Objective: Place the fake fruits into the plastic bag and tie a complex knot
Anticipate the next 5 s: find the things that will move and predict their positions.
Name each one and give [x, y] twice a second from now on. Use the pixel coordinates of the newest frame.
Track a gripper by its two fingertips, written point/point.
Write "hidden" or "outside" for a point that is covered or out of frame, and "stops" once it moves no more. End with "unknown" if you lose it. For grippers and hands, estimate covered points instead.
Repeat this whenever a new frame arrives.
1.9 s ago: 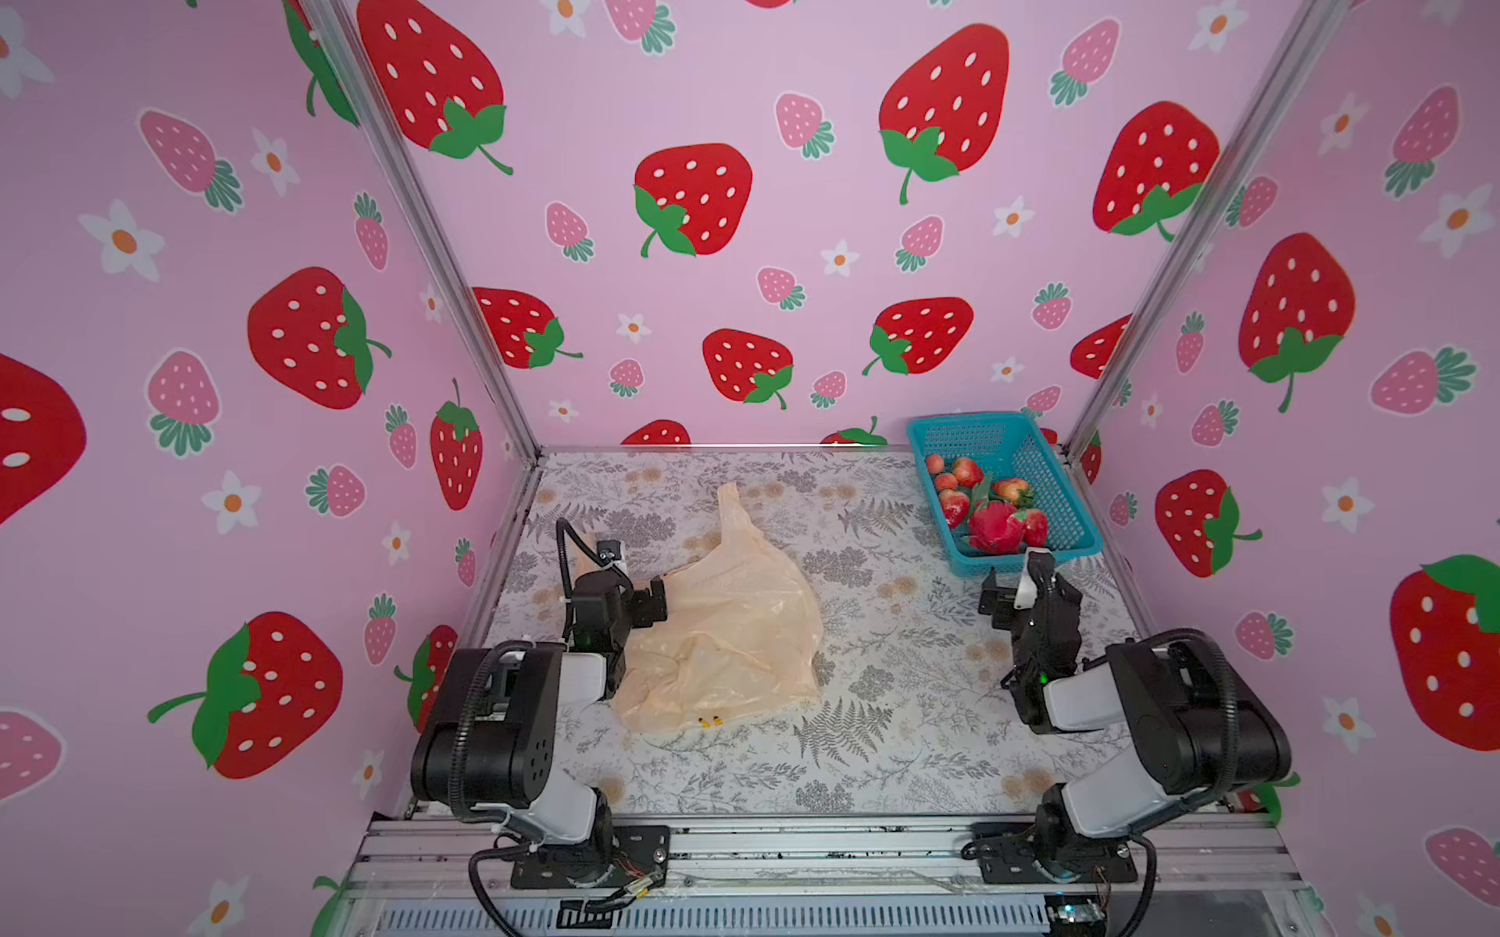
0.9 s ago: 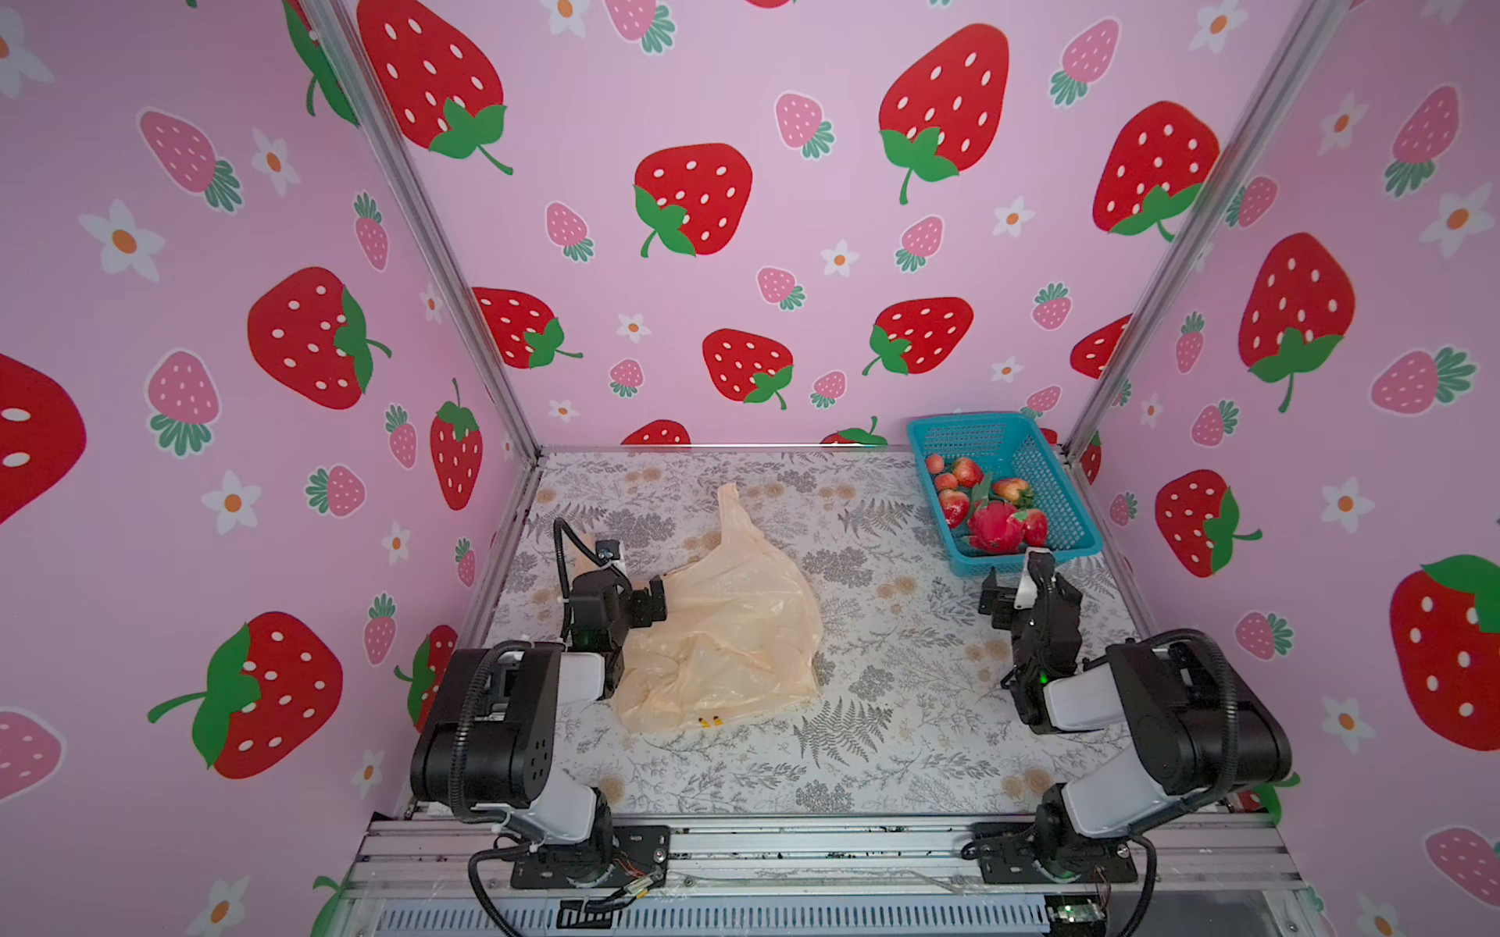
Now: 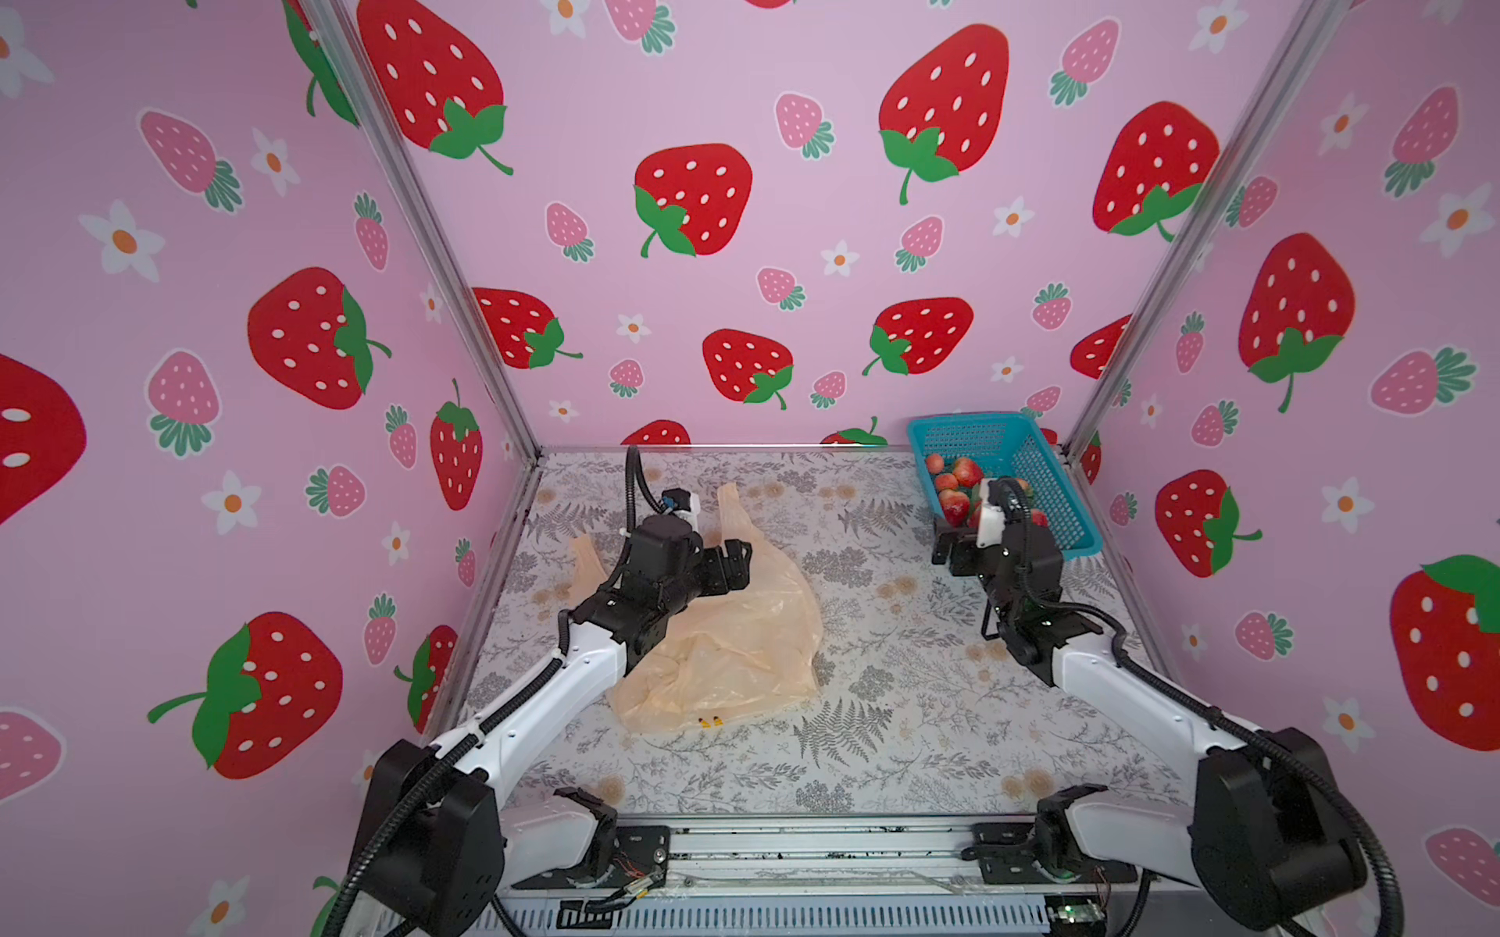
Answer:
beige plastic bag: [715, 628] [716, 625] [718, 617] [722, 621] [713, 673] [710, 686] [710, 686] [748, 656] [757, 632] stops
robot's left gripper: [697, 552]/[746, 546] [700, 533]/[748, 525] [743, 500]/[749, 500] [825, 479]/[825, 479] [811, 629]/[829, 653] [723, 595]/[770, 604] [734, 622]/[761, 626] [778, 594]/[778, 594] [770, 570]/[770, 570] [780, 568]/[780, 568] [752, 581]/[752, 581]
robot's right gripper: [934, 516]/[991, 517] [835, 568]/[883, 551] [842, 585]/[890, 569] [933, 528]/[992, 534] [959, 532]/[1014, 543] [923, 546]/[970, 554] [918, 557]/[964, 564] [916, 560]/[962, 567] [872, 609]/[907, 602] [832, 608]/[859, 610] [843, 586]/[843, 586]

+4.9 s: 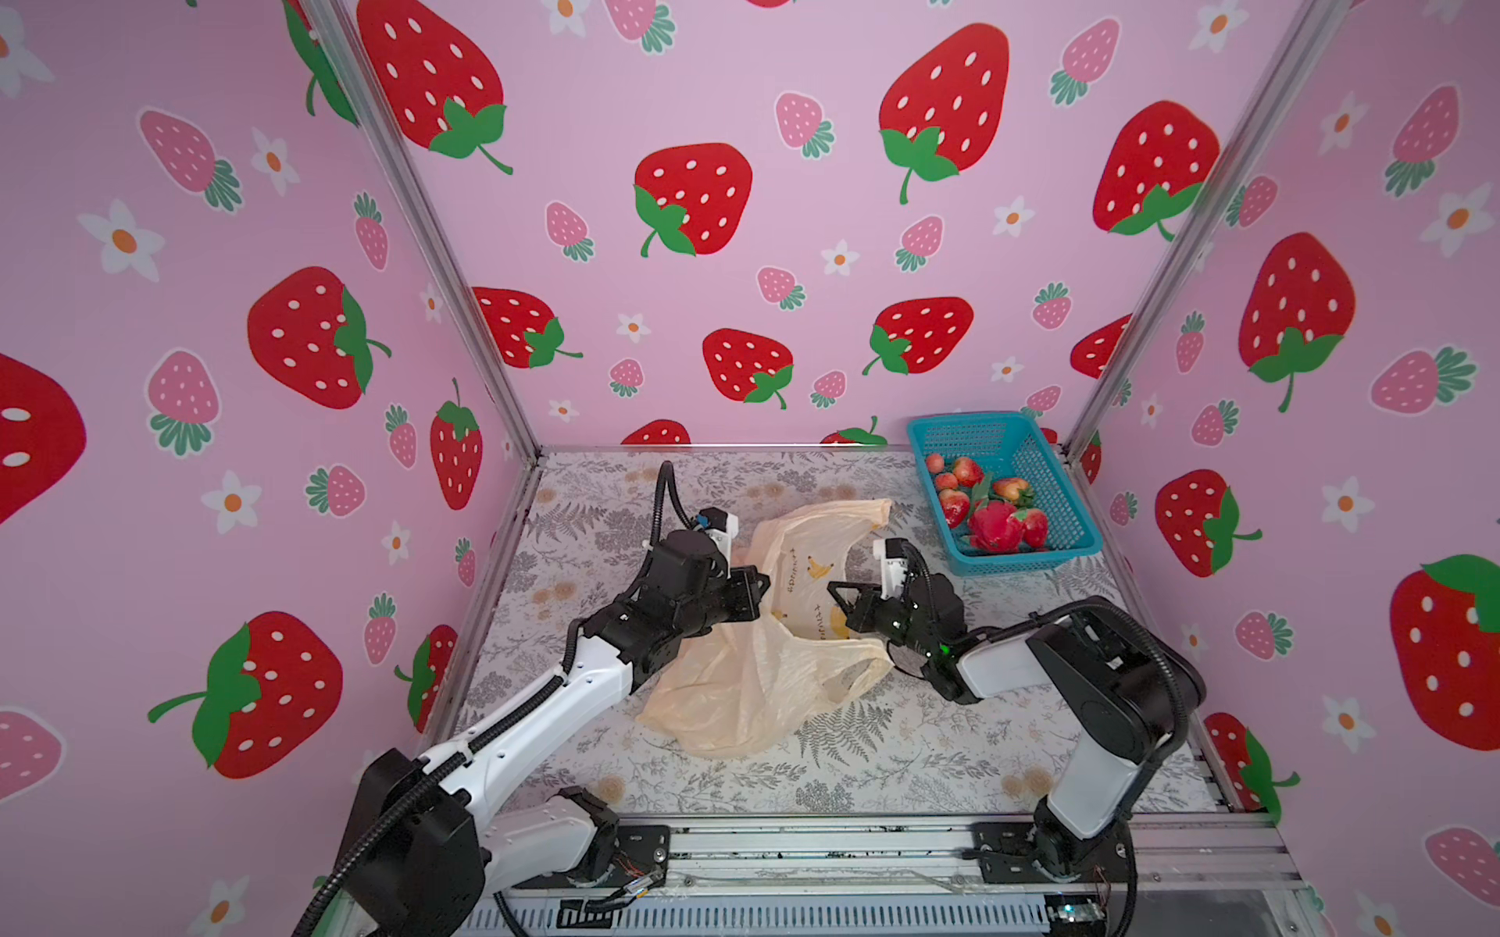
beige plastic bag: [766, 635] [785, 623] [795, 616] [787, 620] [778, 606] [767, 604] [750, 592] stops
teal plastic basket: [1001, 490] [1001, 490] [1001, 490] [1001, 490] [1001, 490] [1001, 490] [1001, 490] [986, 496] [971, 501] stops
pink fake dragon fruit: [996, 527] [996, 527] [996, 527] [996, 527] [996, 527] [996, 527] hidden hidden [970, 543] stops
red-yellow fake strawberry: [954, 506] [954, 506] [954, 506] [954, 506] [954, 506] [954, 506] hidden [926, 518] stops
red fake apple: [966, 471] [966, 471] [966, 471] [966, 471] [966, 471] [966, 471] [966, 471] [944, 475] [928, 479] stops
fake peach with green leaves: [1012, 492] [1012, 492] [1012, 492] [1012, 492] [1012, 492] [1012, 492] [1012, 492] hidden hidden [966, 499] hidden
robot's left gripper: [766, 578]/[766, 578] [730, 583]/[741, 582] [763, 579]/[792, 580] [781, 572]/[806, 576] [744, 532]/[746, 532] [767, 549]/[767, 549] [739, 529]/[739, 529] stops
robot's right gripper: [832, 585]/[832, 585] [855, 556]/[855, 556] [838, 552]/[838, 552] [831, 552]/[831, 552] [878, 566]/[878, 566] [827, 548]/[847, 544] [892, 529]/[942, 525] [896, 517]/[936, 517] [902, 517]/[946, 518] [947, 521]/[999, 522] [949, 502]/[997, 505]

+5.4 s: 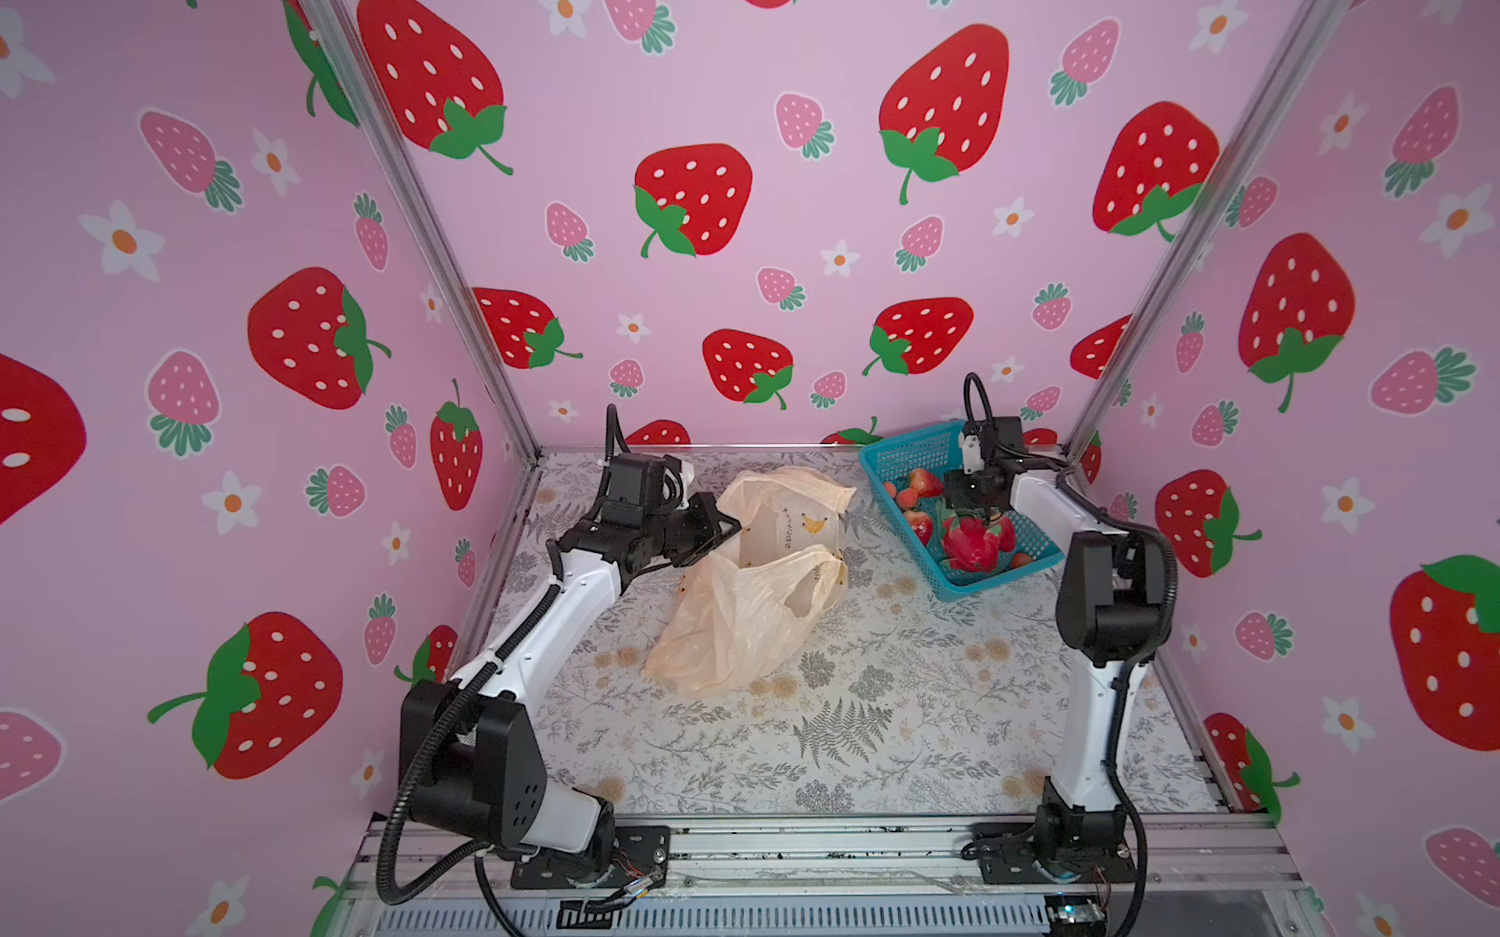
beige plastic bag: [748, 588] [748, 588] [748, 588] [750, 588] [754, 588] [753, 594] [761, 601] [767, 609] [771, 618] stops
pink fake dragon fruit: [970, 541] [970, 540] [970, 539] [955, 550] [921, 580] [880, 586] [855, 584] [851, 577] [848, 569] [857, 563] [838, 577]
red fake strawberry: [1003, 534] [1001, 531] [998, 527] hidden hidden [984, 511] stops
robot's left gripper: [738, 523]/[738, 523] [738, 523]/[738, 523] [737, 522]/[737, 522] [738, 521]/[738, 521] [742, 521]/[742, 521] [752, 531]/[752, 531] [769, 533]/[769, 533] [784, 530]/[784, 530] [784, 541]/[784, 541] stops
robot's right gripper: [942, 491]/[970, 492] [931, 497]/[948, 497] [931, 498]/[931, 498] [960, 442]/[961, 442] [898, 498]/[899, 497] [824, 536]/[824, 535] [809, 514]/[810, 513] [814, 519]/[814, 519] [803, 506]/[803, 505] [812, 509]/[813, 507] [800, 521]/[801, 519]

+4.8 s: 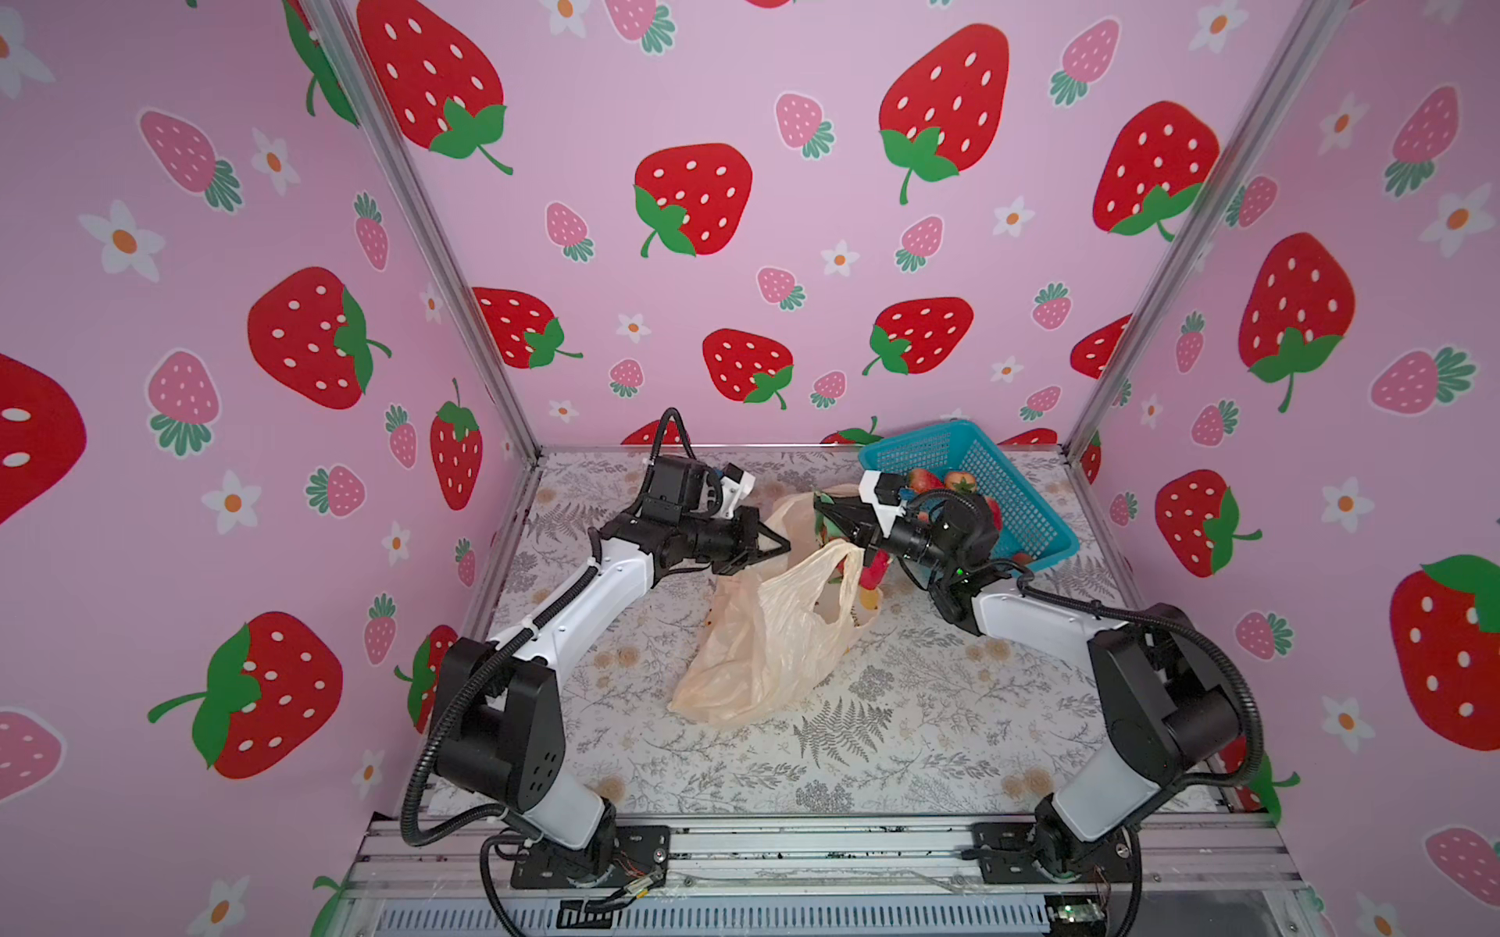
beige plastic bag: [773, 616] [777, 613] [784, 605] [786, 618] [789, 620] [792, 617] [795, 614] [805, 589] [809, 571] [803, 568] [799, 583]
pink fake dragon fruit: [860, 555] [832, 585] [836, 582] [832, 583] hidden hidden hidden hidden hidden hidden hidden
robot's left gripper: [789, 545]/[789, 545] [796, 535]/[796, 535] [805, 533]/[805, 533] [807, 538]/[807, 538] [797, 532]/[797, 532] [792, 535]/[792, 535] [791, 536]/[791, 536] [788, 535]/[788, 535] [766, 506]/[766, 506] [763, 474]/[763, 474] [762, 514]/[762, 514]
robot's right gripper: [814, 504]/[814, 503] [815, 532]/[816, 532] [822, 518]/[823, 518] [805, 533]/[810, 534] [810, 534]/[829, 531] [856, 552]/[883, 548] [869, 573]/[894, 578] [873, 570]/[873, 570] [862, 543]/[862, 543] [868, 562]/[868, 562] [882, 572]/[910, 571]

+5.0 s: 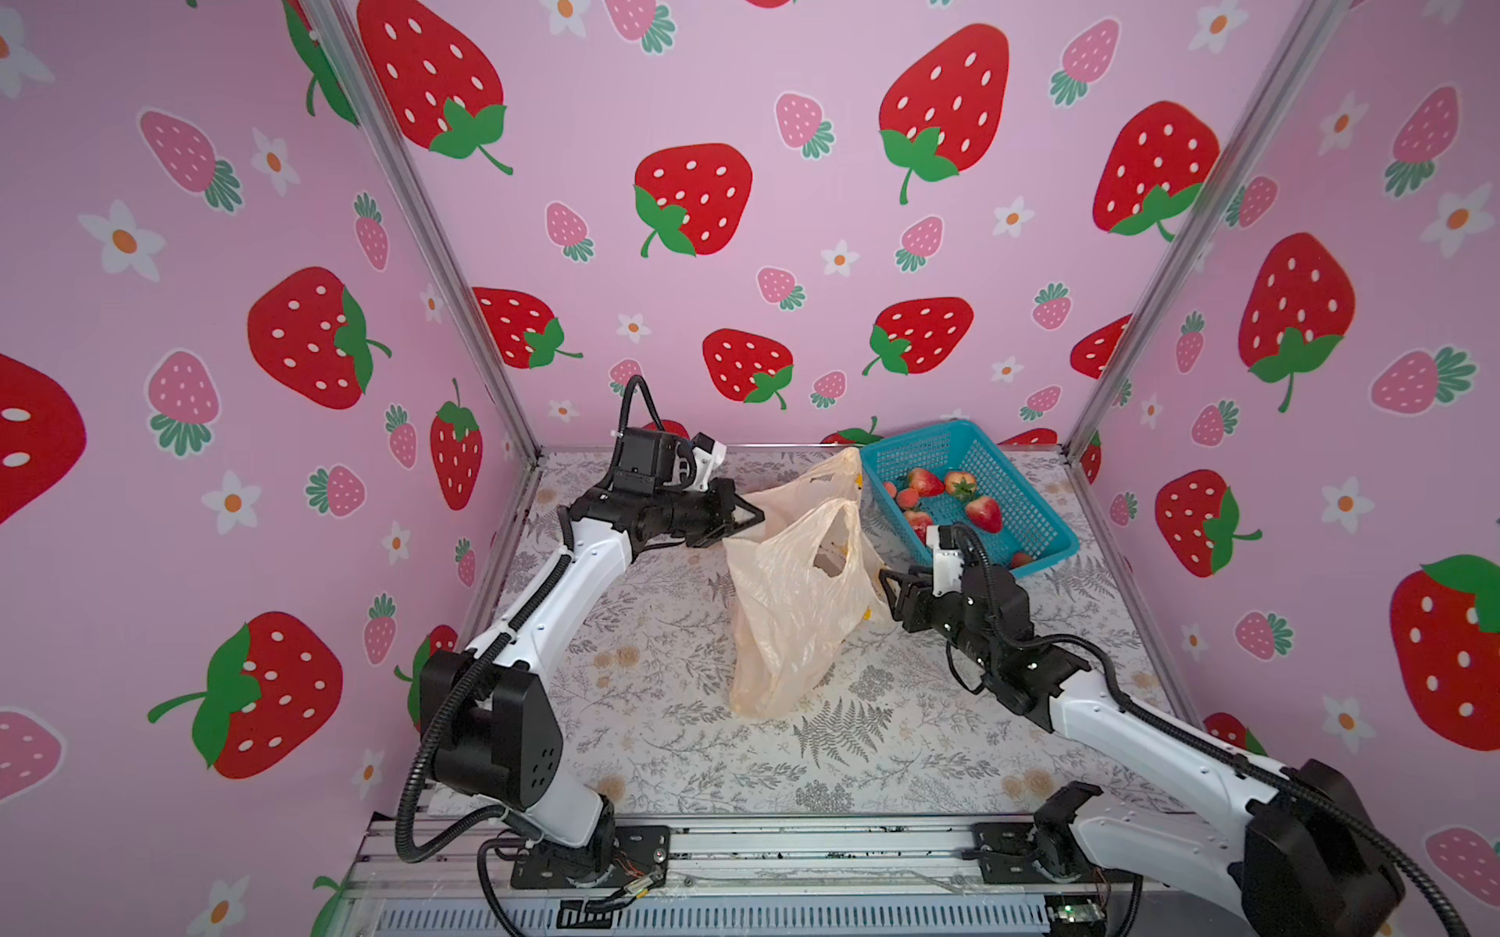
red fake strawberry: [984, 511] hidden hidden hidden hidden [959, 490] [884, 504] [843, 567] [818, 588] stops
robot's right gripper: [882, 572]/[910, 571] [932, 500]/[974, 504] [955, 504]/[1003, 506] [957, 511]/[1001, 507] [956, 513]/[985, 509] [950, 497]/[980, 497] [865, 501]/[888, 495] [818, 580]/[835, 572] [803, 611]/[820, 601] [806, 591]/[833, 581] [840, 556]/[868, 546]

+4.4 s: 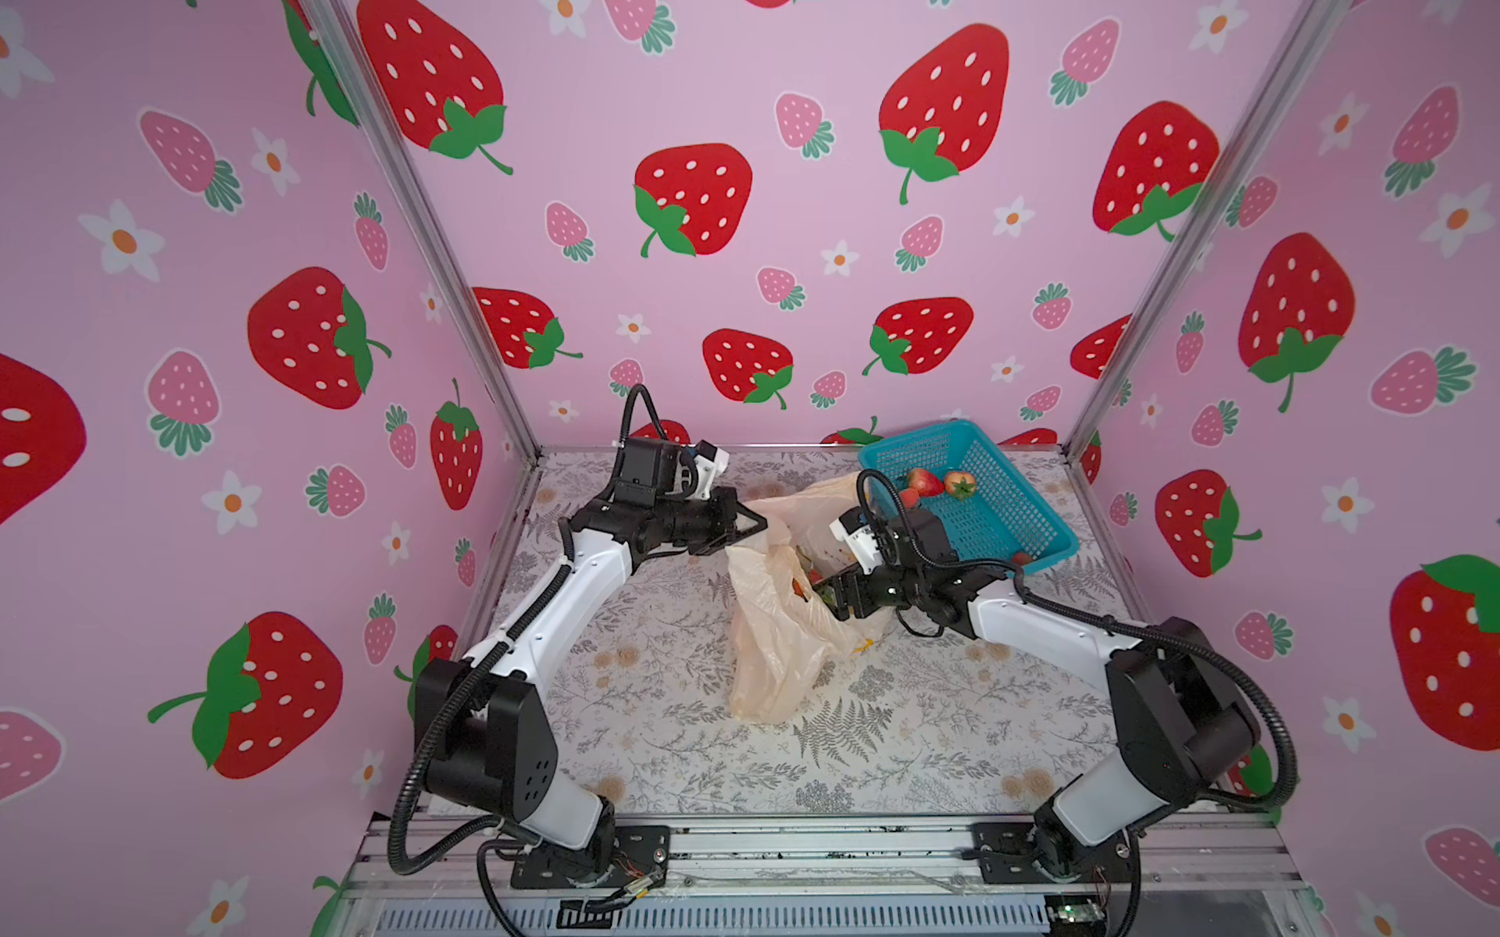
red-yellow fake strawberry: hidden hidden hidden [916, 525] [916, 525] [922, 520] [940, 507] [888, 536] [845, 555] [822, 568] [822, 577]
robot's right gripper: [806, 593]/[831, 583] [828, 569]/[856, 559] [890, 515]/[918, 508] [930, 508]/[965, 515] [905, 513]/[938, 520] [906, 524]/[931, 528] [928, 492]/[955, 495] [874, 543]/[897, 533] [829, 559]/[854, 550] [798, 587]/[818, 578] [804, 579]/[831, 569]

